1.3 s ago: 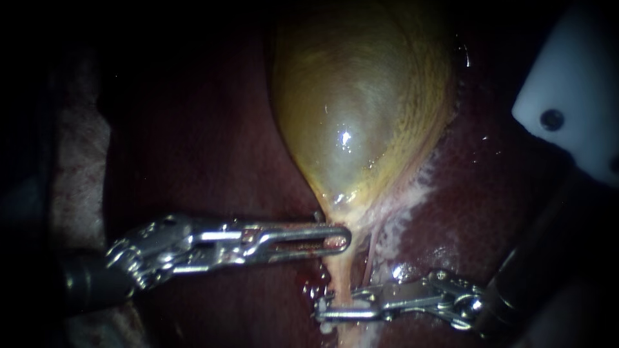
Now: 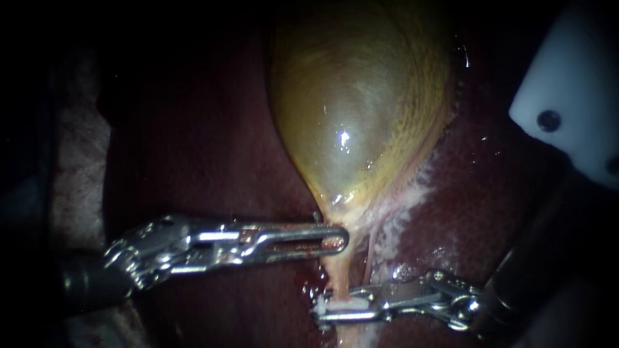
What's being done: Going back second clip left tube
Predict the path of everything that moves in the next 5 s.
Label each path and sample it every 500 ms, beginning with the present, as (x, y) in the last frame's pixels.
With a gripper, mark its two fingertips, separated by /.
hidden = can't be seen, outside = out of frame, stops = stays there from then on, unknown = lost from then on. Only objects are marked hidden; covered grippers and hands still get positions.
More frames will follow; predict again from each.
left gripper: (348, 235)/(345, 242) (348, 235)/(345, 242) (348, 236)/(345, 243) (348, 236)/(345, 243) (348, 236)/(345, 243) (348, 236)/(345, 243) (350, 235)/(347, 242) (352, 234)/(349, 241) (354, 233)/(351, 240) (370, 232)/(367, 239) (373, 232)/(369, 239)
right gripper: (322, 294)/(318, 317) (321, 291)/(317, 330) (319, 291)/(317, 333) (330, 285)/(330, 327) (348, 275)/(350, 319) (366, 266)/(369, 310) (382, 256)/(386, 302) (397, 247)/(402, 293) (412, 237)/(418, 285) stops

